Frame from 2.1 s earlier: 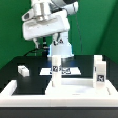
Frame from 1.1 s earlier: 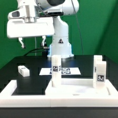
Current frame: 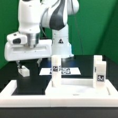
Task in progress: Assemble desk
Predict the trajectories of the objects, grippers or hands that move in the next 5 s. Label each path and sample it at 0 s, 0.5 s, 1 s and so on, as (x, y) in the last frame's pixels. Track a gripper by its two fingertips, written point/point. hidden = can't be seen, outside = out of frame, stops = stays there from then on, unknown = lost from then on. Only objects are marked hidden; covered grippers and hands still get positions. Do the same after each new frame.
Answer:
white desk leg: (24, 71) (24, 71) (24, 71) (24, 71) (24, 71) (24, 71) (24, 71) (24, 64) (23, 57) (23, 54) (23, 51)
robot gripper: (20, 69)/(37, 67) (21, 71)/(37, 68) (16, 72)/(31, 68) (20, 72)/(36, 70) (19, 72)/(34, 70) (20, 72)/(29, 71) (21, 72)/(28, 71) (20, 65)/(28, 64) (19, 58)/(28, 57) (19, 52)/(28, 51) (19, 47)/(28, 46)

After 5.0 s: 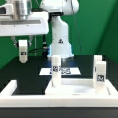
white desk leg: (23, 51) (32, 50) (34, 52) (50, 51) (45, 51) (46, 60) (59, 64) (51, 63) (49, 65) (52, 71) (52, 74)
robot gripper: (19, 47)/(28, 46) (26, 43)/(37, 43) (28, 45)/(40, 45) (43, 43)/(55, 43) (39, 43)/(51, 44) (41, 51)/(52, 52) (52, 56)/(64, 56) (45, 54)/(57, 54) (43, 56)/(54, 56) (45, 62)/(57, 62) (46, 65)/(57, 66)

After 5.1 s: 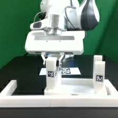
white desk leg: (51, 74) (51, 75) (51, 76) (51, 76) (51, 76) (52, 76) (53, 76) (54, 76) (55, 76) (55, 77) (56, 77)
white desk top with three attached legs: (76, 86) (75, 86) (74, 86) (74, 86) (74, 86) (76, 86) (78, 86) stops
robot gripper: (46, 66)/(57, 67) (45, 67)/(56, 68) (42, 67)/(60, 68) (42, 65)/(62, 65) (42, 64)/(62, 62) (43, 68)/(59, 66) (46, 68)/(55, 68) (46, 68)/(55, 69) (46, 69)/(58, 70) (45, 70)/(62, 70) (46, 70)/(62, 71)

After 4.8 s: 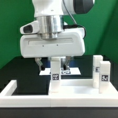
robot gripper: (44, 70)/(64, 70) (49, 70)/(60, 72) (53, 70)/(55, 73) (57, 70)/(53, 74) (52, 70)/(66, 75) (49, 71)/(67, 72) (50, 71)/(62, 72) (54, 70)/(59, 73) (56, 70)/(63, 73) (55, 70)/(67, 73) (53, 70)/(64, 73)

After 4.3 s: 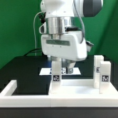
white desk leg: (56, 78) (56, 77) (56, 77) (57, 77) (56, 78) (56, 78) (56, 78) (56, 78) (57, 78) (56, 78) (54, 78)
white desk top with three attached legs: (79, 86) (79, 86) (79, 86) (79, 86) (79, 86) (79, 86) (79, 86) (79, 86) (79, 86) (79, 86) (78, 84)
robot gripper: (55, 70)/(68, 74) (54, 70)/(65, 73) (52, 70)/(63, 72) (51, 70)/(60, 72) (53, 70)/(57, 73) (55, 70)/(53, 74) (49, 71)/(60, 74) (48, 74)/(69, 74) (51, 74)/(65, 75) (49, 73)/(57, 75) (48, 72)/(51, 75)

